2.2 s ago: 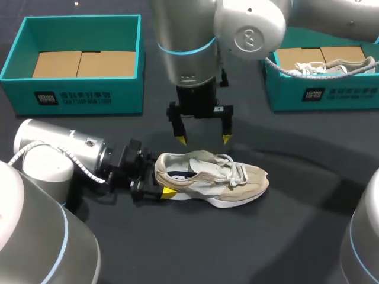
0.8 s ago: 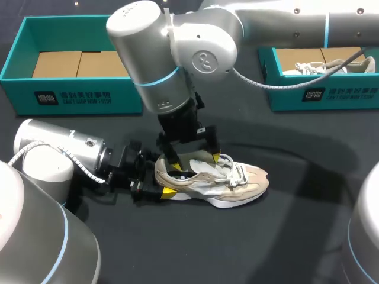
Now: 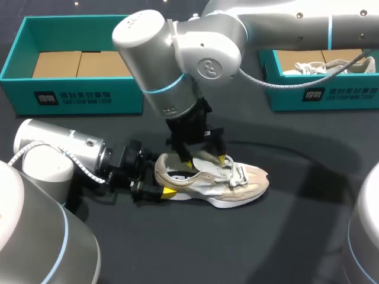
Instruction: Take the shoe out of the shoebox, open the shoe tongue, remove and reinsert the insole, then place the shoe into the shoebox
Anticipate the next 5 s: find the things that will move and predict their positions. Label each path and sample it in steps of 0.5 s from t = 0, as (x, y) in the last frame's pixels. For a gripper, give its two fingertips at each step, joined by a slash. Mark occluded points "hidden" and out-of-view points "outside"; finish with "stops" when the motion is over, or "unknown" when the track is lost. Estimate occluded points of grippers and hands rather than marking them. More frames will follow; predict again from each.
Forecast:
robot's right gripper: (195, 167)/(220, 163) (206, 163)/(219, 162) (211, 162)/(213, 162) (220, 161)/(221, 161) (240, 165)/(241, 165) (247, 166)/(249, 167) (255, 172)/(256, 173) (257, 175)/(260, 176) (256, 166)/(274, 173) (251, 151)/(273, 153) (228, 138)/(244, 134)

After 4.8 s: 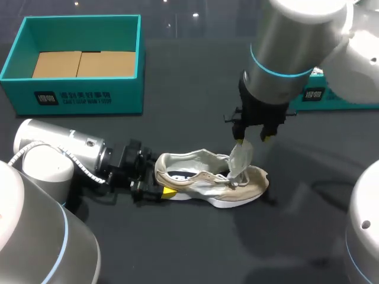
robot's right gripper: (241, 142)/(260, 140) (209, 140)/(223, 132) (197, 149)/(204, 136) (199, 146)/(200, 146) (192, 160)/(192, 160) (183, 161)/(183, 161) (189, 171)/(189, 171) (191, 171)/(191, 171) (201, 181)/(201, 181) (207, 182)/(209, 173) (203, 186)/(206, 177)

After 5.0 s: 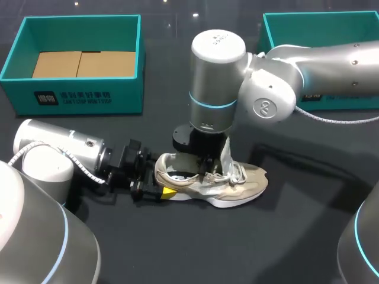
black insole with white logo: (210, 183) (210, 183) (213, 182) (214, 179) (203, 173) (195, 170) stops
robot's right gripper: (203, 186)/(206, 177) (203, 187)/(203, 186) (208, 187)/(208, 185) (213, 177)/(213, 176) (196, 166)/(195, 165) (186, 170)/(183, 162) (187, 172)/(184, 147) (182, 170)/(178, 145) (181, 164)/(180, 148) (181, 164)/(180, 155) (182, 165)/(181, 160)

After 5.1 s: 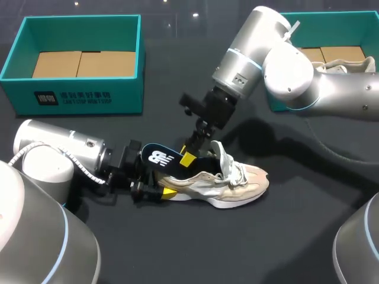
black insole with white logo: (193, 169) (193, 169) (193, 169) (192, 168) (185, 159) (177, 145) (168, 131) (176, 100) (191, 91) (219, 88) (241, 89)
robot's right gripper: (183, 166)/(181, 162) (182, 170)/(179, 165) (171, 169)/(169, 165) (171, 173)/(171, 172) (162, 158)/(161, 158) (153, 147)/(152, 147) (153, 135)/(152, 134) (146, 95)/(145, 94) (167, 94)/(166, 93) (203, 84)/(202, 83) (227, 70)/(227, 69)

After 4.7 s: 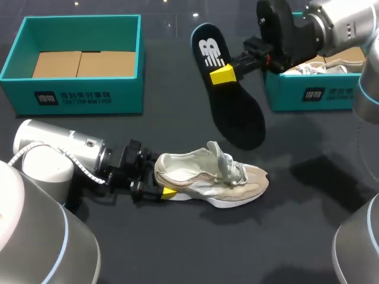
black insole with white logo: (229, 89) (250, 89) (266, 101) (268, 104) (293, 101) (289, 106) (285, 111) stops
robot's left gripper: (180, 169)/(176, 192) (180, 169)/(176, 192) (180, 169)/(176, 192) (180, 169)/(176, 192) (180, 169)/(176, 192) (180, 169)/(176, 192) (178, 169)/(174, 194) (166, 162)/(162, 188) (164, 162)/(162, 189) (168, 158)/(163, 185) (172, 157)/(168, 184)
robot's right gripper: (210, 80)/(209, 80) (230, 74)/(230, 73) (247, 83)/(247, 82) (249, 85)/(248, 84) (277, 80)/(277, 79) (272, 88)/(272, 88) stops

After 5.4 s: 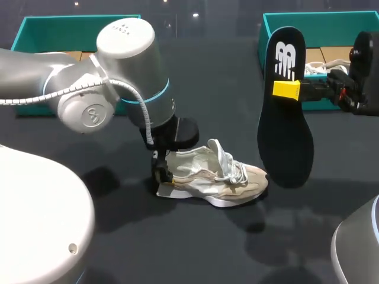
beige sneaker: (210, 177) (209, 178) (209, 178) (209, 178) (209, 178) (210, 178) (207, 178) (200, 176) (194, 174) (187, 172) (183, 172)
robot's left gripper: (175, 156)/(171, 182) (174, 148)/(169, 174) (183, 135)/(180, 162) (196, 141)/(193, 166) (198, 156)/(197, 173) (199, 165)/(198, 166) (199, 161)/(199, 162) (195, 155)/(195, 156) (193, 154)/(192, 154) (193, 153)/(192, 153) (195, 157)/(194, 157)

